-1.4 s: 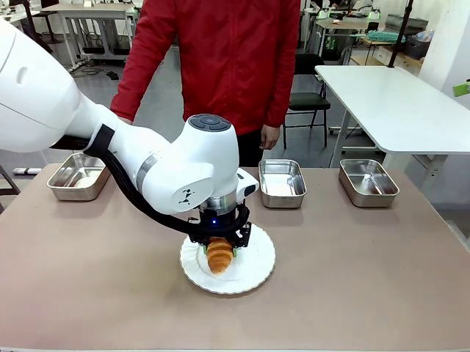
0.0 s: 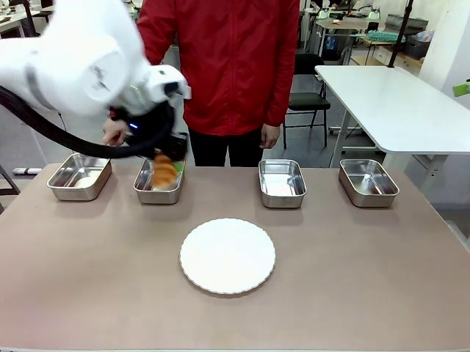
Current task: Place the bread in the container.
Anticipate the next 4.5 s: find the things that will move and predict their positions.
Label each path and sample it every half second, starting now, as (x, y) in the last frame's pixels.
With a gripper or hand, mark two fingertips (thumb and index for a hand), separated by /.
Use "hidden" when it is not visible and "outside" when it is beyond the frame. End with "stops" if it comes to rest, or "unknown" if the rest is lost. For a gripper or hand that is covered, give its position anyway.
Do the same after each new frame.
croissant: (164, 169) (136, 162) (107, 155) (85, 156) (78, 161) (81, 168) (84, 175) stops
hand on the left: (112, 143)/(99, 151) (112, 143)/(99, 151) (112, 142)/(98, 151) (112, 143)/(98, 151) (112, 143)/(98, 151) (112, 143)/(98, 152) (112, 143)/(98, 152) (133, 145)/(122, 153) (159, 147)/(152, 153) (175, 149)/(170, 154)
robot's left gripper: (180, 172)/(163, 169) (121, 164)/(107, 161) (119, 162)/(104, 158) (87, 158)/(74, 154) (87, 169)/(75, 165) (89, 172)/(74, 166) (93, 168)/(71, 159) (94, 167)/(71, 159) (91, 165)/(68, 155) (77, 153)/(48, 140)

